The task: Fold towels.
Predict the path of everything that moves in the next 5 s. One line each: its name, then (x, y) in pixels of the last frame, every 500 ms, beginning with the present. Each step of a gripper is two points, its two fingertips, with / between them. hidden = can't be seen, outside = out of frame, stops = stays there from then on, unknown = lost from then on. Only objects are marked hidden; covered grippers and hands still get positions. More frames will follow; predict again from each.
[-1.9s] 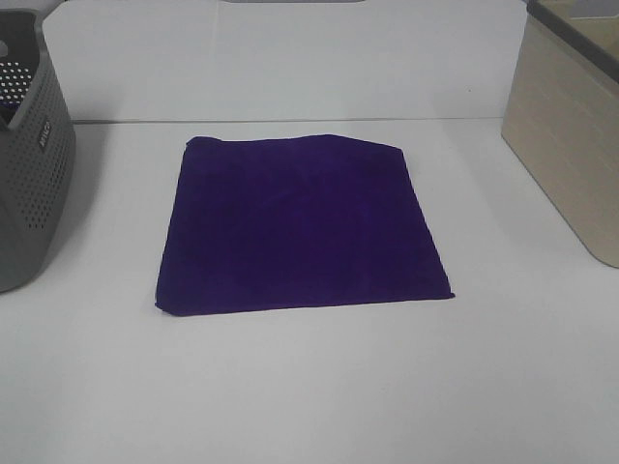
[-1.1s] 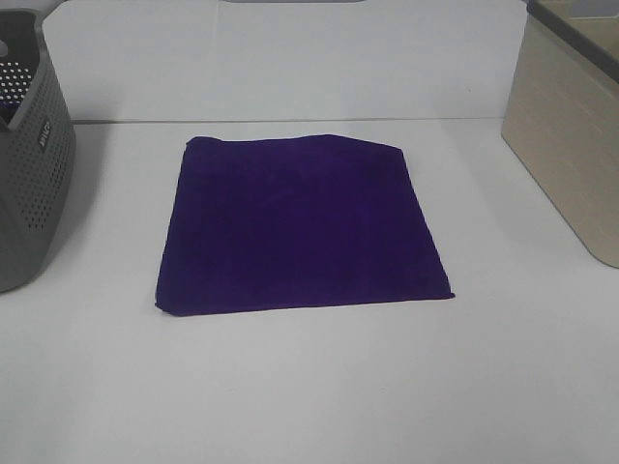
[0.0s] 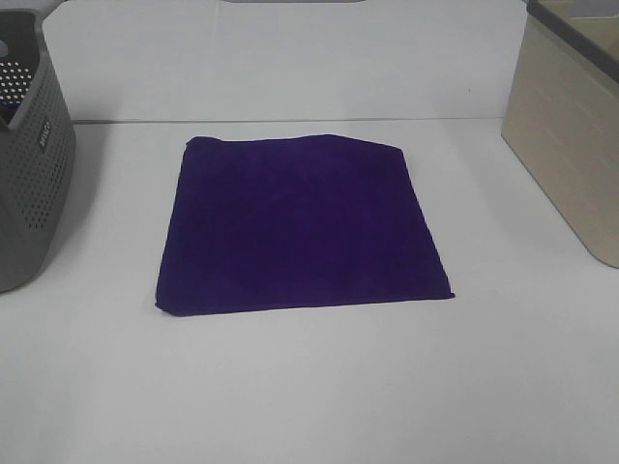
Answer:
left gripper: outside outside outside outside outside outside (197, 245)/(123, 274) (198, 254)/(126, 281) (199, 257)/(127, 283) (199, 258)/(127, 283) (229, 260)/(165, 278)
right gripper: outside outside outside outside (567, 104)/(617, 130) (499, 152)/(557, 181) (442, 201)/(503, 231) (440, 231)/(495, 261) (439, 241)/(492, 271) (438, 241)/(491, 271) (407, 250)/(453, 267)

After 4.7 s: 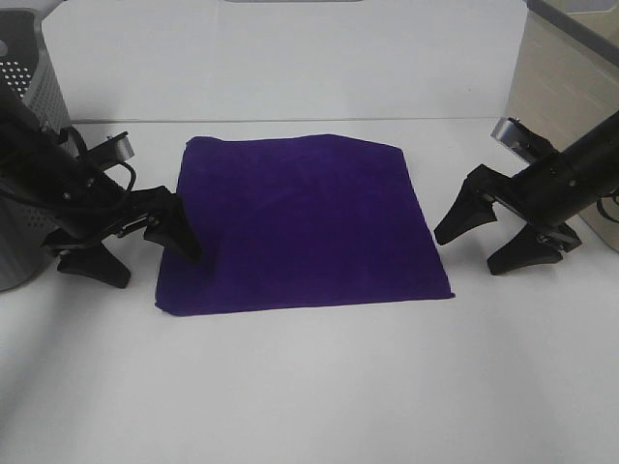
purple towel: (302, 227) (302, 227) (302, 225) (299, 219) (296, 213) (302, 186) (302, 180) (302, 183) stops
left gripper: (199, 258)/(128, 283) (244, 261)/(184, 276) (261, 255)/(216, 264) (238, 238)/(211, 245) (214, 221)/(206, 226) (229, 166)/(221, 170) (229, 152)/(221, 155) (233, 157)/(216, 159) (245, 162)/(213, 164) (222, 158)/(174, 162) (183, 143)/(135, 162)
right gripper: (438, 241)/(491, 271) (391, 254)/(433, 266) (368, 250)/(399, 252) (381, 221)/(400, 223) (395, 191)/(401, 194) (384, 150)/(392, 152) (384, 156)/(392, 158) (386, 168)/(401, 170) (385, 172)/(411, 174) (387, 142)/(424, 141) (391, 134)/(433, 135)

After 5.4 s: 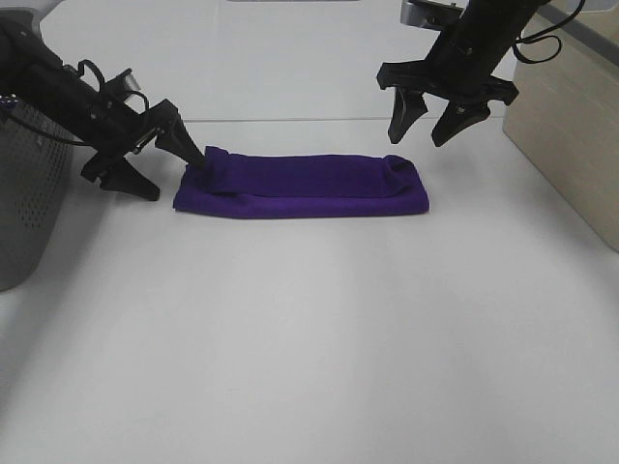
purple towel: (302, 187) (302, 187) (331, 189) (307, 182) (299, 177) (309, 177) (327, 171) (337, 169) (339, 171) stops
left gripper: (202, 163)/(157, 197) (229, 168)/(179, 194) (259, 190)/(239, 199) (234, 166)/(225, 170) (270, 153)/(262, 157) (316, 157)/(308, 161) (365, 129)/(340, 135) (342, 91)/(299, 95) (269, 59)/(213, 58) (195, 26)/(127, 20) outside
right gripper: (394, 142)/(437, 145) (395, 145)/(438, 147) (398, 154)/(443, 157) (403, 138)/(449, 141) (417, 78)/(466, 82) (424, 54)/(474, 58) (424, 51)/(475, 56) (427, 52)/(482, 56) (434, 54)/(497, 57) (441, 57)/(511, 57) outside

